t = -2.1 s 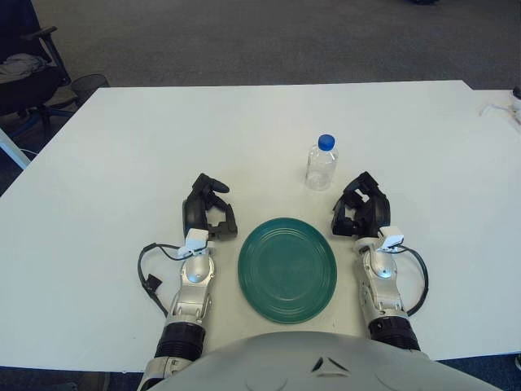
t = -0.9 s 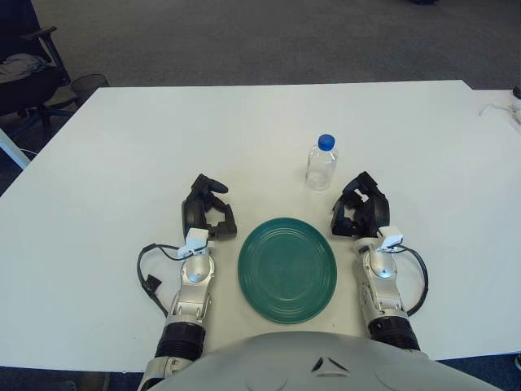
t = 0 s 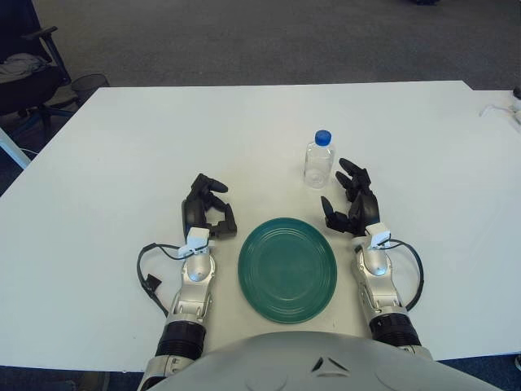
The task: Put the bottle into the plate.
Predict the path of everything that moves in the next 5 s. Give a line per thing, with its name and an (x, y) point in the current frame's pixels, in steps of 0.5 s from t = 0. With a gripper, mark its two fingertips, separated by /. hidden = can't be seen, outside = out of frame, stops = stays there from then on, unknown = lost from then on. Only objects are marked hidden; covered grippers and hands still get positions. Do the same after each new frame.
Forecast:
right gripper: (322, 197)/(340, 160) (319, 196)/(353, 155) (327, 193)/(361, 155) (327, 185)/(362, 151) (320, 176)/(354, 144) (309, 174)/(337, 140) (305, 171)/(332, 138) (305, 168)/(331, 137) (303, 165)/(328, 137) (303, 162)/(326, 139) (305, 162)/(322, 143)

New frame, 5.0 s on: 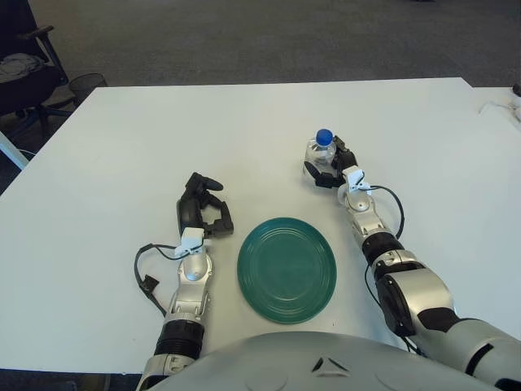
clear plastic bottle with blue cap: (319, 159) (317, 160) (315, 160) (322, 161) (322, 161) (303, 211) (291, 237) (286, 245) (285, 241) (283, 237) (285, 242)
right gripper: (305, 162)/(322, 143) (305, 164)/(313, 148) (304, 164)/(308, 150) (309, 166)/(313, 147) (306, 174)/(301, 149) (289, 238)/(272, 187) (305, 252)/(263, 229) (310, 257)/(260, 242) (307, 254)/(262, 236) (304, 252)/(264, 231) (307, 252)/(264, 236)

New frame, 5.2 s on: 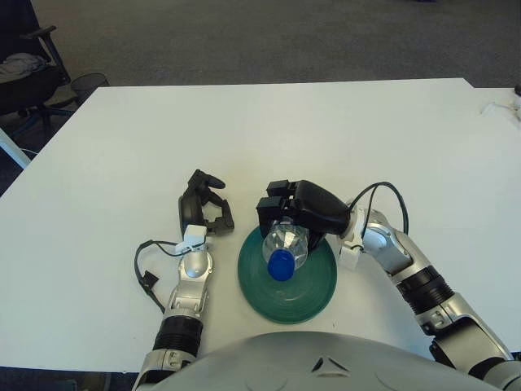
clear plastic bottle with blue cap: (286, 244) (293, 260) (287, 268) (273, 270) stops
right gripper: (309, 252)/(264, 238) (315, 269)/(268, 252) (319, 287)/(262, 250) (322, 284)/(251, 231) (319, 267)/(251, 207) (332, 220)/(278, 159) (357, 162)/(320, 108) (375, 149)/(350, 114) (362, 174)/(359, 129) (348, 191)/(361, 143) (338, 182)/(340, 158)

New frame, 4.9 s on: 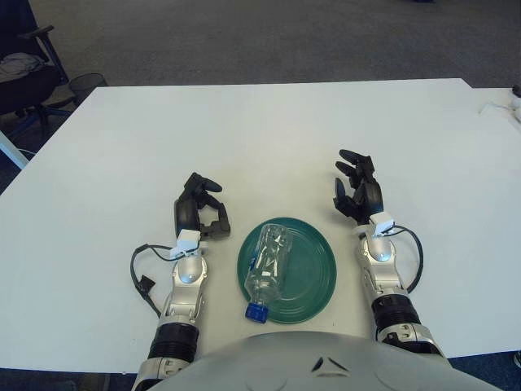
right gripper: (338, 178)/(340, 152) (339, 195)/(340, 182) (340, 201)/(340, 194) (342, 205)/(339, 201) (343, 207)/(340, 203) (342, 208)/(341, 202) stops

